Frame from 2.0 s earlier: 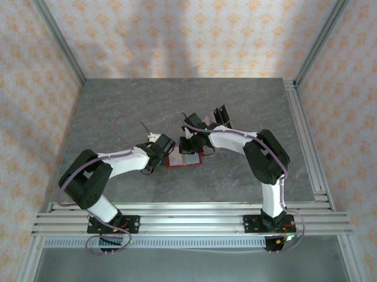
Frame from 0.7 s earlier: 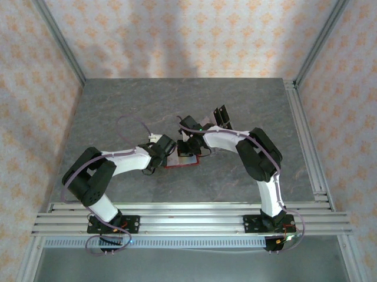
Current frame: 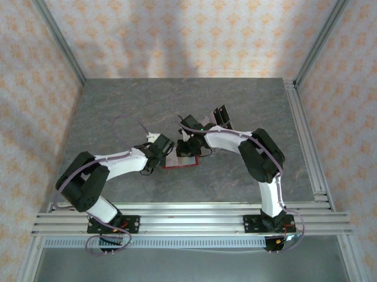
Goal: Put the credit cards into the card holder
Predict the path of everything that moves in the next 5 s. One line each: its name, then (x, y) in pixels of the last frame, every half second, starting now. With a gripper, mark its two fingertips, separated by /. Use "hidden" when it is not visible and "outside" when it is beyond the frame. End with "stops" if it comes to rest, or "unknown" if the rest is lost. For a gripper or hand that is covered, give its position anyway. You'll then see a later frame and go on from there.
robot's left gripper: (148, 155)/(159, 155) (158, 147)/(170, 148) (157, 152)/(168, 152) (157, 152)/(168, 152) (157, 152)/(168, 152) (157, 152)/(168, 152) (153, 147)/(165, 147) (139, 150)/(151, 148) (135, 150)/(147, 147) (140, 146)/(152, 144) (154, 146)/(165, 146)
robot's right gripper: (179, 155)/(181, 155) (188, 150)/(194, 150) (191, 156)/(197, 156) (189, 160)/(195, 161) (188, 161)/(195, 162) (190, 160)/(191, 161) (185, 155)/(185, 155) (173, 154)/(173, 154) (164, 152)/(169, 152) (173, 144)/(179, 145) (181, 156)/(186, 156)

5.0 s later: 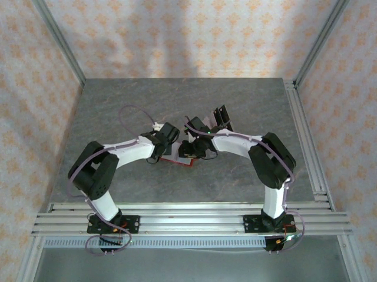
robot's left gripper: (154, 146)/(165, 146) (154, 149)/(165, 149) (151, 153)/(162, 153) (146, 147)/(159, 146) stops
robot's right gripper: (181, 156)/(186, 156) (187, 155)/(192, 155) (185, 151)/(190, 150) (205, 127)/(211, 126) (215, 133)/(221, 132) (216, 136)/(222, 134) (216, 139)/(222, 136) (217, 140)/(222, 138) (217, 140)/(220, 139) stops

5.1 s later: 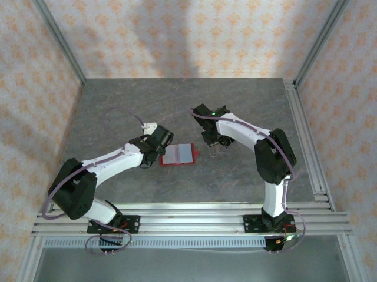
pink patterned credit card: (216, 142) (216, 142) (215, 142) (213, 140) (204, 136) (191, 139) (185, 147) (185, 150) (182, 147) (180, 148) (179, 148)
robot's left gripper: (144, 145)/(158, 144) (145, 145)/(157, 144) (145, 145)/(157, 144) (145, 145)/(157, 144) (145, 143)/(158, 143) (152, 146)/(165, 148) (154, 149)/(166, 151) (151, 150)/(163, 152) (150, 150)/(163, 151) (150, 148)/(162, 150) (146, 152)/(159, 153)
robot's right gripper: (216, 141)/(219, 140) (216, 141)/(220, 139) (217, 140)/(217, 140) (215, 139)/(215, 139) (209, 131)/(209, 131) (194, 142)/(194, 142) (186, 146)/(186, 146) (188, 151)/(188, 151) (184, 147)/(184, 147) stops

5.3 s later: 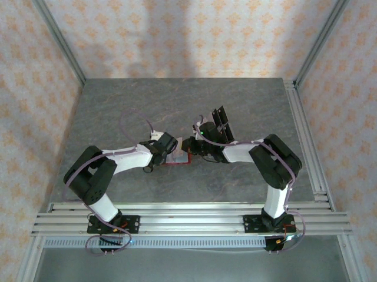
red card holder: (173, 155) (173, 155) (175, 156) (178, 157) (179, 158) stops
pink patterned credit card: (178, 148) (176, 150) (180, 152) (183, 155) (185, 155) (184, 154) (184, 152) (184, 153) (184, 154) stops
robot's left gripper: (146, 152)/(158, 153) (146, 152)/(158, 153) (146, 152)/(158, 153) (146, 146)/(159, 147) (148, 147)/(161, 148) (154, 149)/(166, 151) (155, 153)/(168, 156) stops
robot's right gripper: (181, 147)/(181, 147) (179, 149)/(179, 149) (179, 150)/(179, 150) (184, 154)/(184, 154) (190, 155)/(190, 155) (188, 152)/(188, 152) (187, 150)/(187, 150) (188, 153)/(188, 153) (188, 153)/(188, 153) (187, 154)/(187, 154) (187, 156)/(187, 156)

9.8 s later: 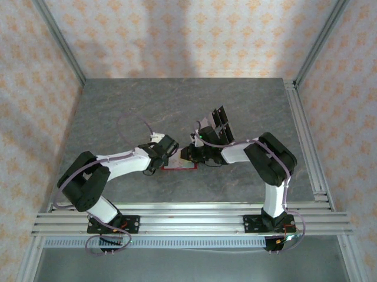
robot's right gripper: (180, 157)/(182, 158) (184, 157)/(190, 158) (190, 155)/(190, 155) (189, 155)/(189, 155) (185, 157)/(185, 157) (182, 158)/(182, 158) (183, 157)/(183, 157) (187, 157)/(187, 157) (185, 156)/(185, 156) (183, 158)/(183, 158) (181, 158)/(182, 158)

